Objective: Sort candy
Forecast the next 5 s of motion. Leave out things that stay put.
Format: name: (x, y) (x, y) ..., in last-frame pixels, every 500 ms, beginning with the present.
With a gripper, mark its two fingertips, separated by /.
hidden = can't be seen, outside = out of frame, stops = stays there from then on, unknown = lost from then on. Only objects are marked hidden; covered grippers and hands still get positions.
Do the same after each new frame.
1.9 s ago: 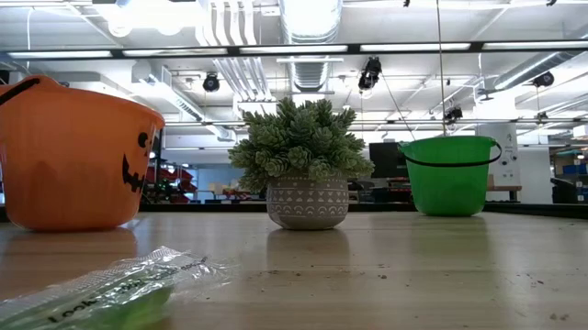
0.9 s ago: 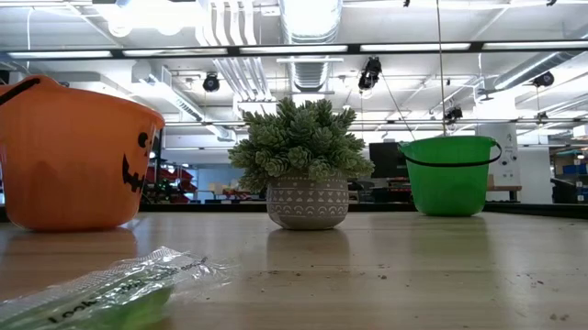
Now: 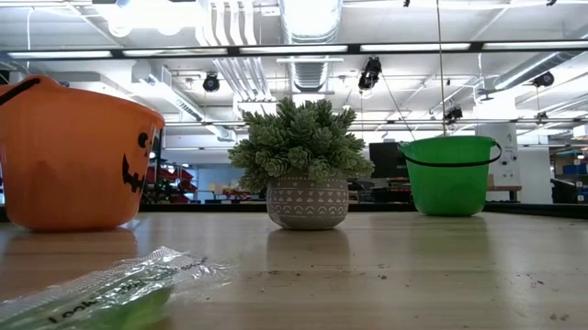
green candy in clear wrapper: (105, 299) (105, 299) (105, 299) (105, 299) (105, 299) (105, 299) (103, 299) (102, 299) (122, 292) hidden hidden
robot's right gripper: outside outside outside outside outside outside/(221, 5) outside/(204, 73) outside/(143, 151) (180, 202)/(187, 205) outside outside

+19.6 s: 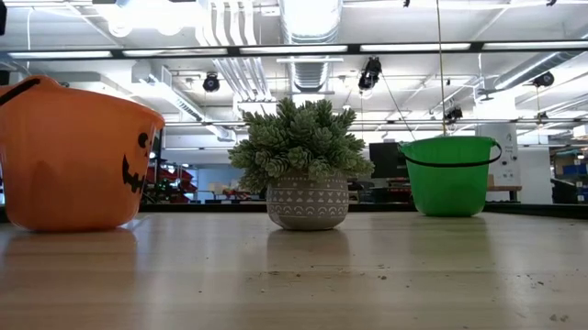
robot's left gripper: outside outside outside outside (129, 10)/(128, 1) (125, 71)/(124, 63) (78, 18)/(57, 1) (30, 0)/outside outside outside outside
robot's right gripper: outside outside outside/(470, 1) (474, 2)/(474, 8) outside outside outside outside outside outside outside

